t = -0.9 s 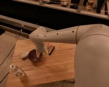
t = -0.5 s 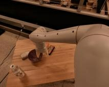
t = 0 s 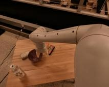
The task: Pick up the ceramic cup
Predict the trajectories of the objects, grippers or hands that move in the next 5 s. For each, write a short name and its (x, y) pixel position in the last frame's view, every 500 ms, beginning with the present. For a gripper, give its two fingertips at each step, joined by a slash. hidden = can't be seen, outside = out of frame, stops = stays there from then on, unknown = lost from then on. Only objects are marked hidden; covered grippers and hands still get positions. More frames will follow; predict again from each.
robot's right gripper: (38, 57)/(49, 56) (38, 57)/(49, 56) (38, 57)/(49, 56) (38, 57)/(49, 56) (38, 56)/(49, 55) (36, 45)/(46, 43) (36, 38)/(45, 37) (35, 37)/(44, 36) (33, 37)/(42, 35) (33, 37)/(42, 35) (34, 37)/(42, 35)

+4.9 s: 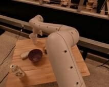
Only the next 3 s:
white cup: (34, 38) (34, 38) (34, 38) (33, 39) (32, 38) (31, 36) (29, 35)
robot's right gripper: (34, 37)/(42, 35) (34, 38)/(42, 37) (34, 38)/(40, 37) (37, 38)/(38, 38) (36, 37)/(36, 36) (34, 34)/(34, 34) (34, 33)/(35, 33)

